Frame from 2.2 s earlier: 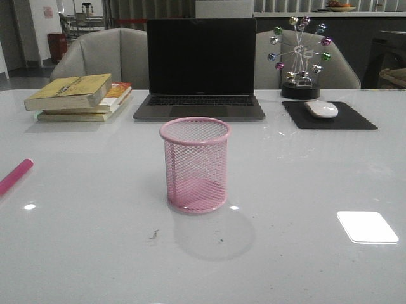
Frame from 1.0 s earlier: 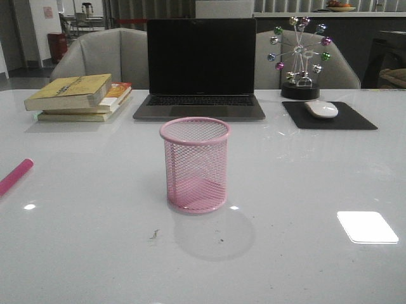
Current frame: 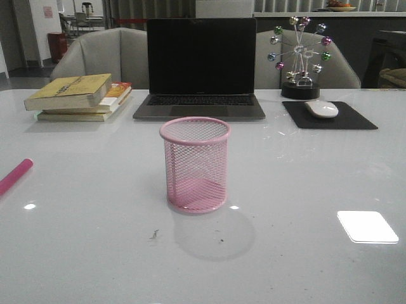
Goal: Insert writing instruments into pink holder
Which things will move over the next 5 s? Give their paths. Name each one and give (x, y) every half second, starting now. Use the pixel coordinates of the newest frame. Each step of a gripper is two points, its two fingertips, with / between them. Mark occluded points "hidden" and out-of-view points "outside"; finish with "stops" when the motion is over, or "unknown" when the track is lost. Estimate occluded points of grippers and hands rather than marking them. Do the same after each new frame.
green marker: hidden hidden hidden hidden hidden hidden hidden (316, 51) (199, 68) (188, 129) (190, 153)
robot's right gripper: outside outside outside outside outside outside outside (273, 1)/(294, 4) (180, 33)/(199, 33) (172, 103)/(192, 99) (176, 70)/(206, 67)

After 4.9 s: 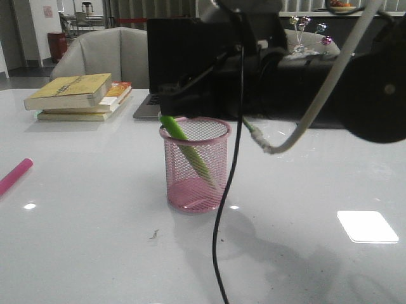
pink marker: (8, 182) (8, 182) (8, 182) (8, 182) (8, 182) (8, 182) (8, 182) (8, 182) (8, 182) (3, 167) (27, 84)
robot's left gripper: outside outside outside outside outside outside outside/(27, 172) outside/(25, 172) outside/(26, 181) (7, 177)/(21, 177) (28, 54)/(43, 54)
robot's right gripper: (169, 91)/(198, 87) (286, 25)/(323, 20) outside outside stops

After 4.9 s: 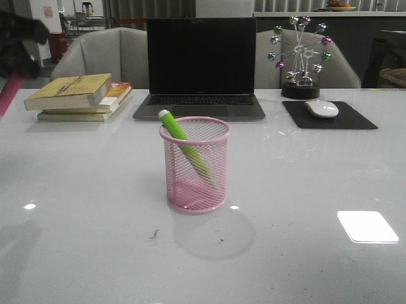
pink marker: (6, 96) (122, 25) (175, 66) (207, 101) (205, 126) (202, 152) stops
robot's left gripper: (19, 78)/(33, 79) outside (221, 33)/(237, 32) (226, 86)/(240, 87) (218, 84)/(249, 87) (161, 44)/(194, 47) outside outside outside outside outside

